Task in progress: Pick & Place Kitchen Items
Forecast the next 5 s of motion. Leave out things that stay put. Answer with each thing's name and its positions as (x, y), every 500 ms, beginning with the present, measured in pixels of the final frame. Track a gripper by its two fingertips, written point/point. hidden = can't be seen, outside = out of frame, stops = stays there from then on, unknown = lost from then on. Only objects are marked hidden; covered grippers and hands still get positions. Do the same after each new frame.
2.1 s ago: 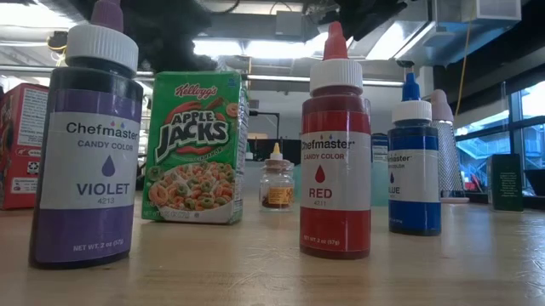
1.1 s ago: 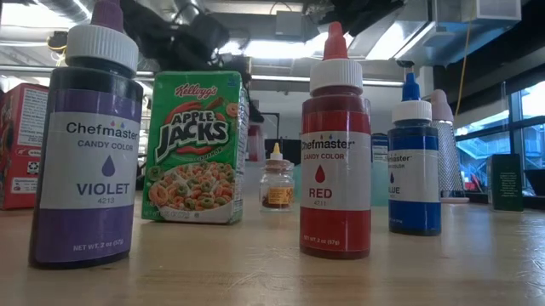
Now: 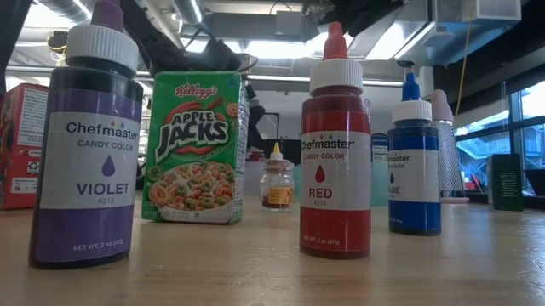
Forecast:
squeeze bottle with pinkish-red tip: (255, 151) (256, 150) (259, 164) (260, 167) stops
robot's left gripper: (259, 146)/(265, 146) (260, 145)/(265, 144) (265, 154)/(271, 154) (261, 155)/(267, 155) (263, 155)/(269, 154) (261, 154)/(269, 154) (263, 154)/(270, 153) (263, 154)/(275, 152) (265, 131)/(277, 129) (232, 91)/(235, 86) (167, 69)/(157, 57)
robot's right gripper: (332, 40)/(350, 36) (331, 42)/(349, 37) (331, 43)/(349, 38) (331, 43)/(349, 38) (331, 43)/(349, 38) (331, 43)/(349, 38) (331, 43)/(349, 38) (335, 60)/(353, 52) (336, 59)/(353, 51) (337, 55)/(354, 48) (338, 52)/(355, 45)

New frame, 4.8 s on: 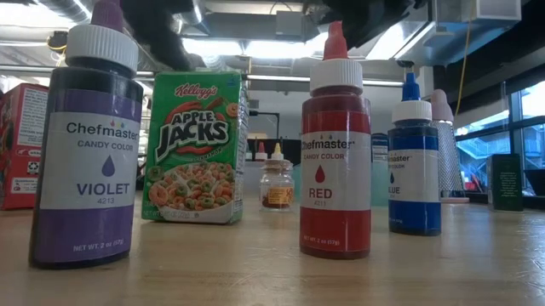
small glass spice jar: (277, 186) (277, 186) (277, 186) (277, 186) (277, 186) (277, 186) (277, 186) (277, 186) (276, 186) (276, 187) (269, 163)
robot's left gripper: (194, 76)/(189, 67) (150, 54)/(134, 39) (115, 62)/(88, 44) (112, 55)/(78, 39) (142, 47)/(114, 31) (180, 23)/(167, 4) (184, 21)/(172, 1) stops
robot's right gripper: (338, 53)/(355, 46) (337, 52)/(354, 45) (323, 39)/(341, 32) (310, 35)/(327, 28) (299, 50)/(311, 58) (291, 66)/(292, 79) (269, 110)/(267, 114) (270, 148)/(268, 150) (278, 161)/(278, 163) (269, 169)/(269, 171) (270, 171)/(271, 173)

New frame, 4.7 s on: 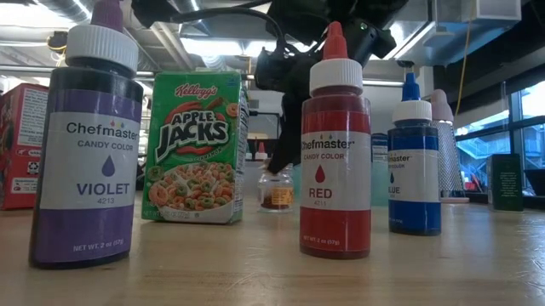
small glass spice jar: (276, 187) (265, 146) (254, 105) (243, 65) (215, 39) (214, 38) (213, 39) (214, 38) (200, 39) (184, 40) (167, 41)
robot's left gripper: (183, 20)/outside (183, 20)/outside (179, 27)/(165, 9) (190, 46)/(173, 35) (209, 43)/(197, 32) (222, 51)/(210, 41) (226, 47)/(215, 38) (224, 48)/(216, 40) (225, 51)/(218, 44) (209, 66)/(206, 62) (192, 85)/(194, 82)
robot's right gripper: (270, 170)/(270, 173) (270, 171)/(271, 173) (272, 132)/(274, 134) (235, 46)/(242, 50) (213, 21)/(222, 27) (210, 17)/(218, 23) (211, 19)/(219, 25) (210, 21)/(218, 27) (221, 21)/(237, 25) (256, 22)/(273, 19) (266, 30)/(284, 26)

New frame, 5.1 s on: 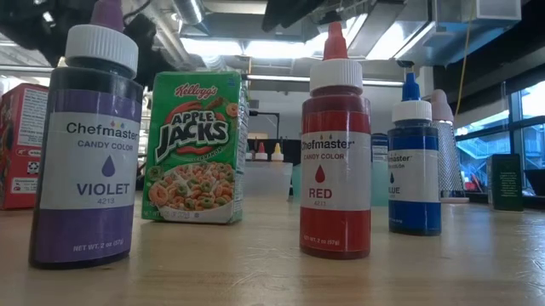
small glass spice jar: (163, 41) (168, 38) (172, 35) (169, 9) hidden hidden hidden hidden hidden hidden hidden
robot's left gripper: (191, 86)/(193, 83) (184, 101)/(187, 97) (190, 73)/(188, 65) outside outside outside outside outside outside outside outside
robot's right gripper: (265, 30)/(284, 26) (258, 26)/(278, 24) (214, 12)/(229, 30) outside outside outside outside outside outside outside outside

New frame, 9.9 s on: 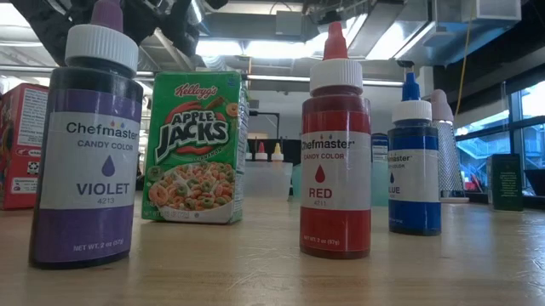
robot's left gripper: outside outside outside outside outside (221, 35)/(215, 19) (198, 86)/(194, 85) (208, 125)/(203, 125) (205, 151)/(200, 150) (211, 165)/(207, 164) (207, 179)/(203, 178)
robot's right gripper: outside outside outside (197, 11)/outside (253, 14)/outside (278, 27)/(299, 5) (308, 87)/(317, 67) (290, 93)/(299, 75) (291, 93)/(299, 75) (291, 93)/(299, 75) (294, 100)/(301, 80)

